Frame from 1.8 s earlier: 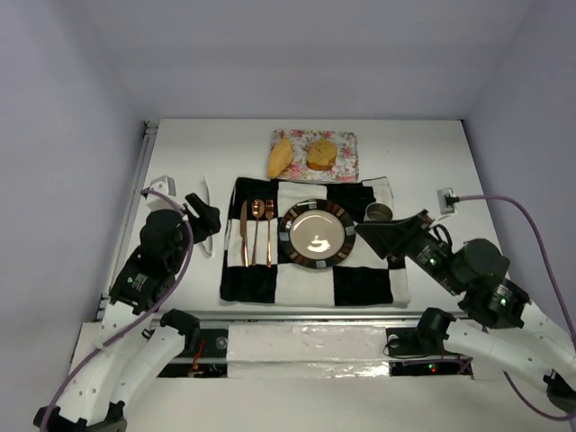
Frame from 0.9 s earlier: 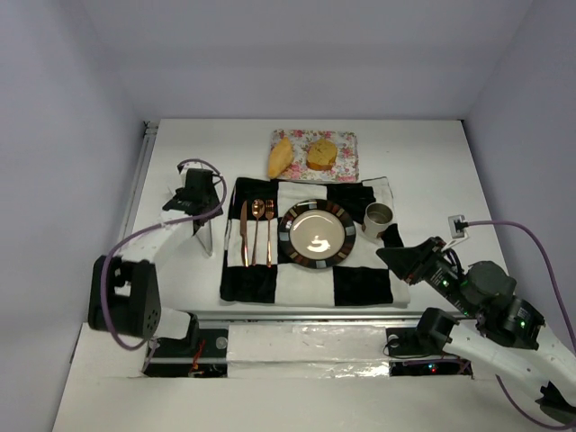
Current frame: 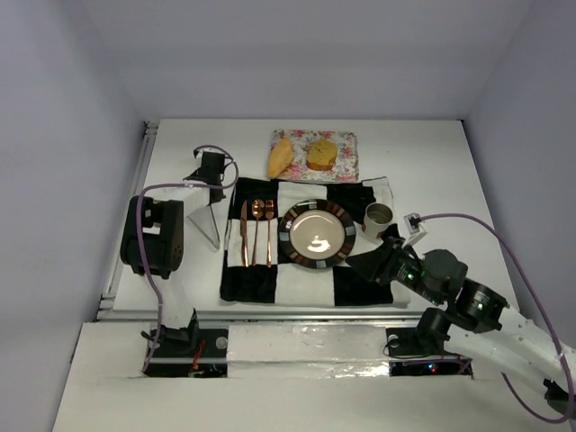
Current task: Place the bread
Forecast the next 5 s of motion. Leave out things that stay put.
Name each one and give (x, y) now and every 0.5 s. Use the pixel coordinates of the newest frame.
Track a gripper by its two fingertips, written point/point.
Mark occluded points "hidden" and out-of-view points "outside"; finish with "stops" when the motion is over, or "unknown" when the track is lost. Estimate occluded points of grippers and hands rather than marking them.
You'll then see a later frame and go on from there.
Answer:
metal tongs: (203, 212) (227, 196) (252, 196) (261, 205) (270, 199) (281, 189) (292, 180) (299, 173) (299, 170) (306, 174) (316, 189)
oblong bread roll: (280, 158) (280, 158) (280, 158) (280, 158) (280, 158) (280, 158) (280, 158) (280, 158) (281, 157) (286, 156) (294, 165)
robot's left gripper: (207, 196)/(209, 195) (220, 148)/(222, 147) (258, 185)/(258, 186) (265, 195)/(264, 195) (266, 197)/(264, 200) (263, 197)/(269, 204) (231, 204)/(251, 207) (212, 220)/(235, 222) stops
robot's right gripper: (345, 257)/(351, 257) (297, 249)/(310, 248) (262, 240)/(271, 234) (245, 242)/(253, 237) (246, 236)/(251, 234) (256, 226)/(262, 226) (287, 202)/(295, 205) (291, 197)/(301, 201) (289, 190)/(299, 194) (291, 195)/(297, 197) (310, 206)/(314, 208)

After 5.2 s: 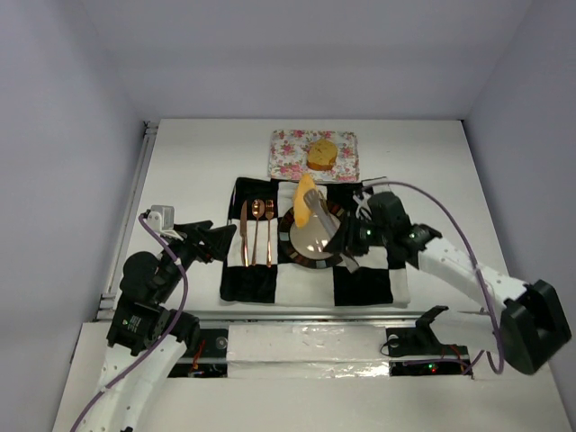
metal tongs: (329, 228) (333, 244) (337, 200) (344, 172) (345, 175) (348, 190) (363, 239) (375, 267) (371, 260) (389, 200) (414, 169)
oblong bread roll: (304, 200) (305, 235) stops
round bread slice: (321, 155) (321, 155) (321, 155) (321, 155) (321, 156) (323, 167) (329, 203) (343, 237) stops
robot's right gripper: (323, 250)/(327, 251) (324, 278)/(334, 280) (323, 219)/(333, 222) (333, 186)/(342, 190) (333, 191)/(336, 192) (340, 197)/(343, 198) (352, 262)/(354, 263) (364, 290)/(366, 292) (357, 283)/(366, 287) (363, 231)/(369, 233) (407, 182)/(412, 185)

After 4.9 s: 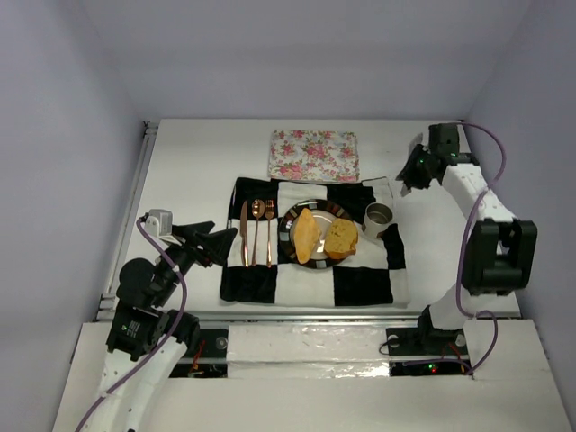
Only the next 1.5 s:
metal tongs: (411, 165) (418, 179) stops
robot's right gripper: (396, 178)/(401, 182) (405, 201)/(415, 204) (407, 181)/(432, 190) (418, 168)/(418, 168)

